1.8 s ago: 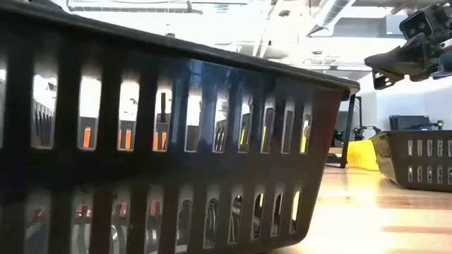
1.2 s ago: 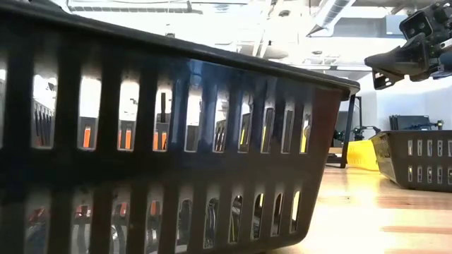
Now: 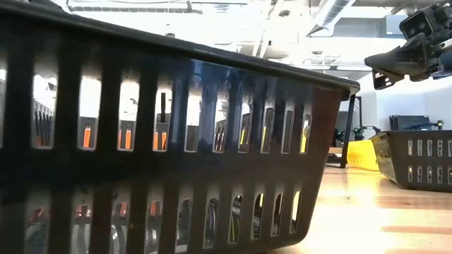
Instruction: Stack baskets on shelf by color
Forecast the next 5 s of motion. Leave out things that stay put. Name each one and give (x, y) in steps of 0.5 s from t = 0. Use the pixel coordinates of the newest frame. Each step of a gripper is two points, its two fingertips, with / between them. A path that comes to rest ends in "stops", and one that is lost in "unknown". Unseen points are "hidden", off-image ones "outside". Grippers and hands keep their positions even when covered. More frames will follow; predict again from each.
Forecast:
robot's left gripper: (116, 63)/(116, 63) (116, 63)/(116, 63) (116, 63)/(116, 63) (117, 69)/(117, 69) (118, 39)/(118, 39) outside (96, 12)/(103, 8) (89, 47)/(99, 47) (117, 86)/(125, 86) (107, 121)/(115, 122) (107, 143)/(113, 145)
robot's right gripper: (368, 60)/(365, 61) (368, 60)/(365, 61) (368, 60)/(365, 61) (362, 21)/(359, 24) outside outside outside outside outside outside outside

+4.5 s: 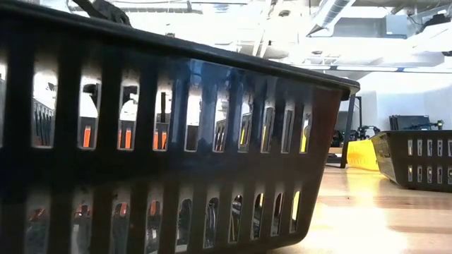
small black basket: hidden hidden hidden hidden hidden hidden hidden hidden (138, 4) (169, 4) (205, 28)
robot's left gripper: (107, 121)/(115, 122) (107, 143)/(113, 145) (106, 136)/(113, 138) (106, 123)/(114, 125) (101, 135)/(110, 137) (106, 138)/(115, 139) (100, 147)/(107, 148) (103, 131)/(103, 131) (120, 22)/(120, 22) (150, 5)/(150, 5) (201, 35)/(201, 35)

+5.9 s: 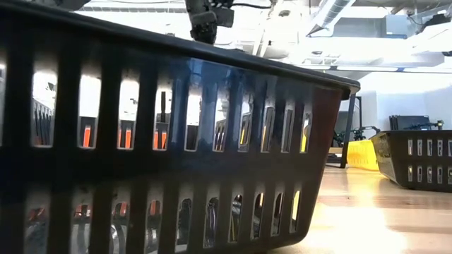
small black basket: (222, 69) (221, 84) (219, 99) (218, 114) (216, 130) (215, 136) stops
robot's left gripper: (214, 62)/(214, 62) (214, 99)/(214, 99) (207, 107)/(207, 107) (208, 109)/(208, 109) (202, 125)/(202, 125) (203, 125)/(203, 125) (204, 123)/(205, 124) (209, 89)/(212, 88) (192, 20)/(196, 15) outside outside

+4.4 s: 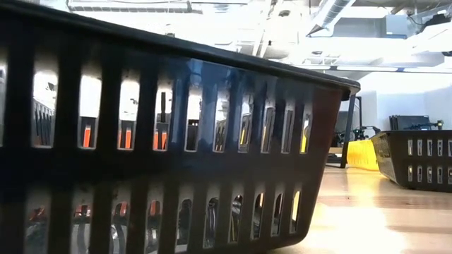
small yellow basket: (272, 161) (272, 161) (272, 161) (272, 161) (272, 161) (272, 161) (272, 161) (272, 161) (272, 161) (268, 135) (262, 91)
robot's right gripper: outside outside (312, 41)/(312, 43) (277, 93)/(279, 97) (272, 124)/(269, 127) (254, 122)/(254, 126) (244, 121)/(245, 125) (263, 147)/(262, 149) (258, 147)/(258, 149) (259, 148)/(259, 148) (262, 103)/(262, 103)

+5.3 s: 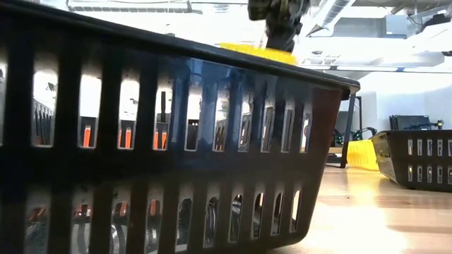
small yellow basket: (258, 65) (269, 49) (269, 59) (288, 113) (297, 120) (307, 127) (316, 134) stops
robot's left gripper: outside outside outside outside outside outside outside outside outside outside (111, 51)/(119, 47)
robot's right gripper: (266, 60)/(266, 60) (274, 42)/(274, 43) (271, 62)/(271, 62) (282, 109)/(282, 109) (294, 119)/(294, 120) (292, 122)/(291, 122) (295, 133)/(295, 133) (290, 134)/(289, 135) (282, 120)/(281, 121) (292, 42)/(291, 44) outside

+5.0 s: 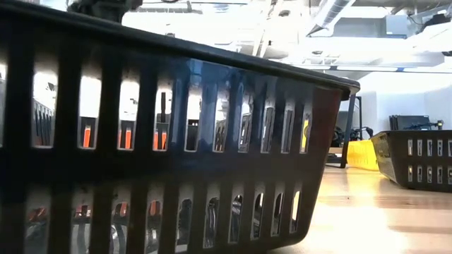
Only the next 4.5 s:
small orange basket: (109, 169) (109, 169) (109, 169) (109, 169) (132, 159) (166, 95) (180, 75) (187, 70) (192, 62) (201, 39)
robot's left gripper: (111, 51)/(119, 47) (88, 96)/(96, 92) (96, 115)/(104, 112) (97, 136)/(104, 134) (109, 143)/(109, 143) (145, 71)/(145, 71) (149, 63)/(149, 63) (150, 62)/(150, 62) (167, 55)/(167, 55) (179, 42)/(179, 42)
robot's right gripper: outside outside outside outside outside outside (238, 12)/(239, 14) (207, 20)/(211, 26) (203, 40)/(210, 46) (214, 53)/(217, 56)

